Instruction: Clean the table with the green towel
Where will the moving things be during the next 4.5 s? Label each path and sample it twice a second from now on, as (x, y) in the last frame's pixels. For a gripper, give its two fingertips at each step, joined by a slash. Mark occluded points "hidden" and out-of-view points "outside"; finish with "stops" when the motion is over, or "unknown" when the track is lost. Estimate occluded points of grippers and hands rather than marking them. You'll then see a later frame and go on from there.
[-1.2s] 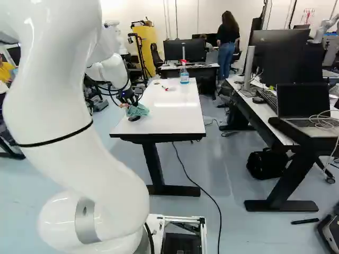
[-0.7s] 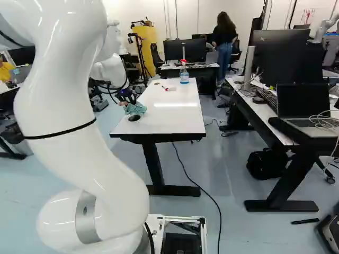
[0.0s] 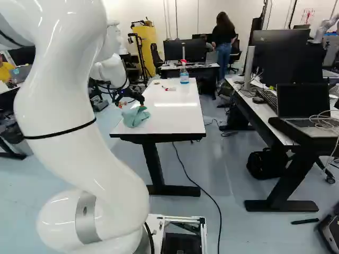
robot's right gripper: (126, 108)/(143, 107) (124, 107)/(144, 107) (125, 107)/(146, 107) (128, 108)/(149, 108) (133, 110)/(153, 109) (138, 112)/(159, 112) (142, 116)/(164, 115) (144, 119)/(167, 119) (145, 121)/(168, 121) (145, 122)/(168, 122)

